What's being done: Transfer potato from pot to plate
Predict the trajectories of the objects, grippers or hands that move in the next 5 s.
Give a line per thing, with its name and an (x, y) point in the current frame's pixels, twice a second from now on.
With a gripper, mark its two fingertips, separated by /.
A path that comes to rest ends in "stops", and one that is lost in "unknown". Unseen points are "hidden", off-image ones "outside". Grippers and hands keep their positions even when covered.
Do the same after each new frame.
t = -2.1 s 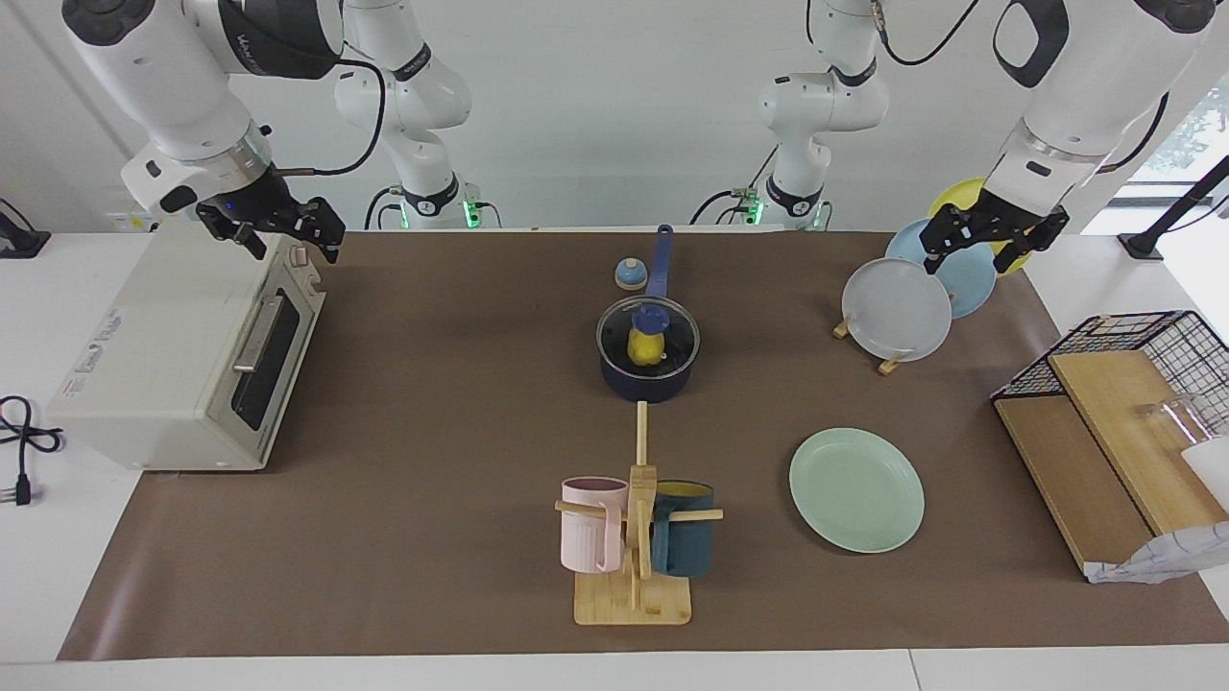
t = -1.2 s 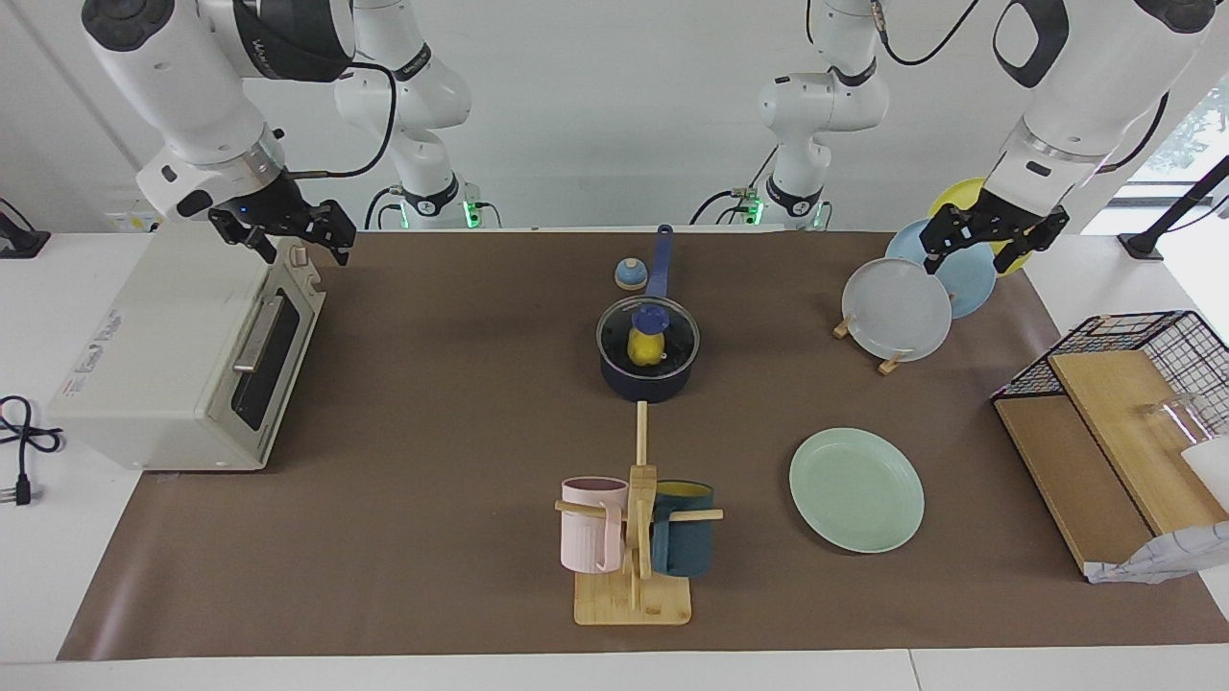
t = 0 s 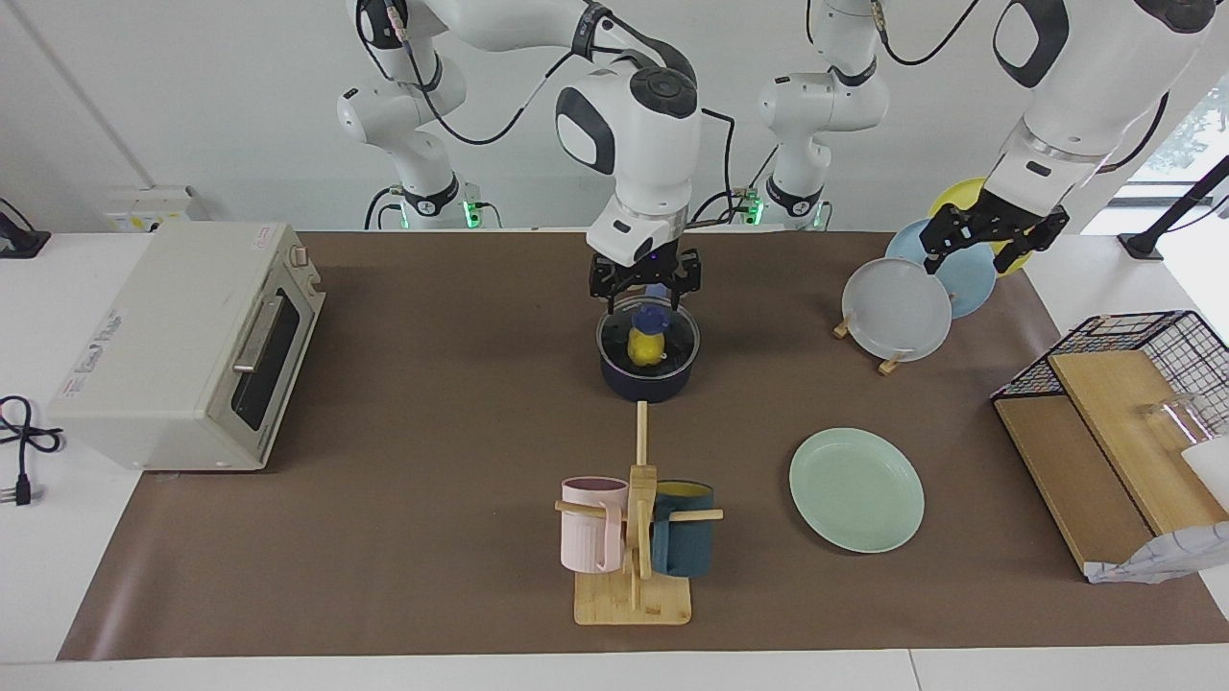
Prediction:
glass lid with blue knob: (647, 336) (647, 336) (647, 336) (650, 336) (656, 336) (630, 343) (519, 376) (408, 412) (377, 422) stops
robot's left gripper: (934, 269)/(999, 267) (934, 269)/(999, 267) (934, 269)/(999, 267) (934, 269)/(999, 267) (934, 269)/(999, 267) (934, 269)/(999, 267) (930, 269)/(995, 267) (898, 267)/(965, 269) (836, 268)/(901, 267) (769, 248)/(829, 247) (693, 262)/(748, 261)
robot's right gripper: (612, 311)/(670, 308) (634, 336)/(688, 332) (632, 333)/(684, 328) (630, 331)/(677, 326) (634, 333)/(666, 330) (617, 334)/(651, 330) (485, 364)/(522, 358) (352, 420)/(390, 410) (353, 422)/(389, 411) (332, 414)/(389, 398) (284, 317)/(354, 311)

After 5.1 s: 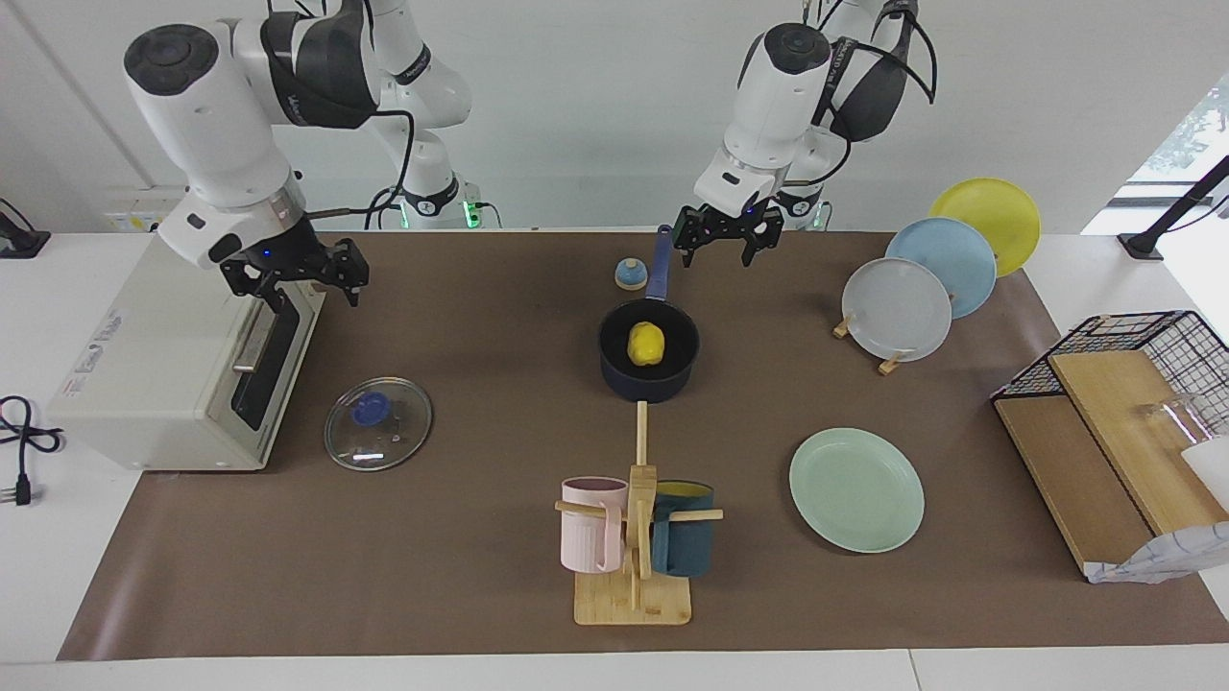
yellow potato: (645, 344) (645, 344) (645, 344) (645, 344) (641, 345) (646, 341) (654, 336) (662, 330) (740, 347) (797, 382) (847, 421)
robot's left gripper: (688, 265)/(742, 264) (634, 309)/(686, 308) (622, 333)/(671, 331) (616, 338)/(664, 337) (615, 341)/(661, 339) (621, 343)/(651, 342) (624, 342)/(654, 341) (645, 323)/(678, 321) (721, 334)/(756, 331) (795, 368)/(831, 367) (836, 409)/(872, 408)
robot's right gripper: (280, 306)/(351, 300) (274, 271)/(344, 268) (257, 270)/(327, 270) stops

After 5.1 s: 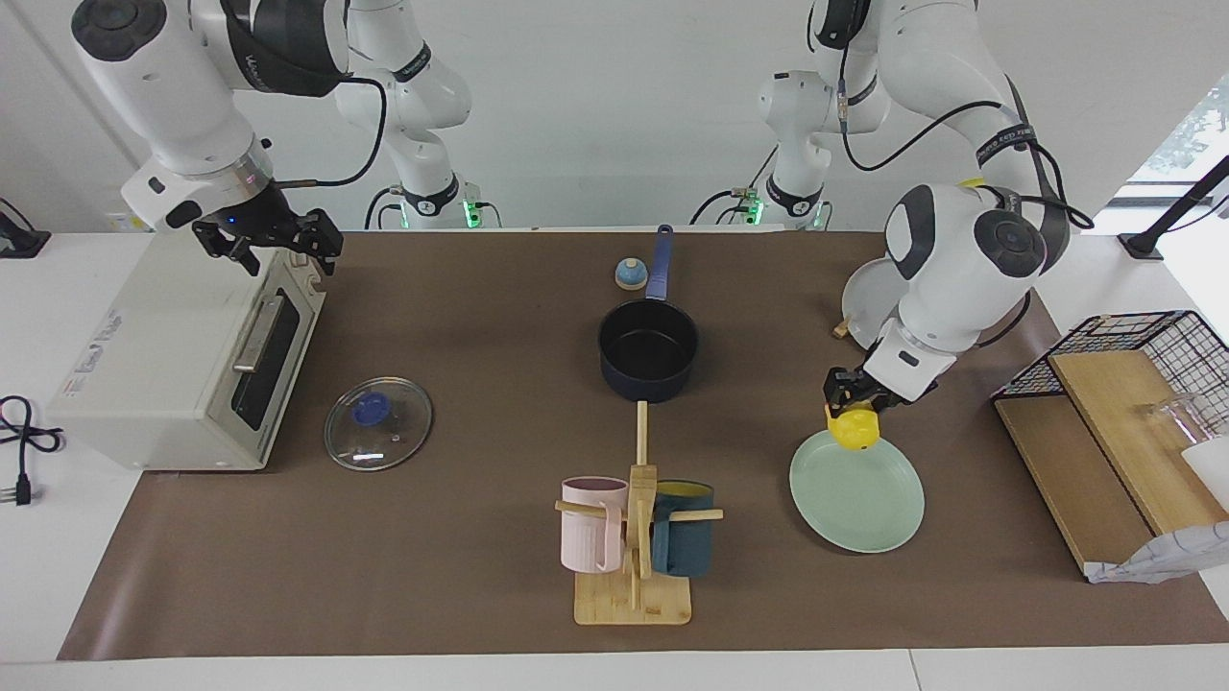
yellow potato: (853, 426) (859, 469) (855, 483) stops
robot's left gripper: (837, 414)/(873, 414) (841, 461)/(877, 461) (840, 472)/(876, 474) (841, 471)/(888, 474) (853, 464)/(910, 467) (899, 401)/(961, 400) (940, 290)/(1004, 288) (931, 251)/(993, 247) (927, 246)/(990, 241) (927, 238)/(991, 234) (922, 251)/(985, 247)

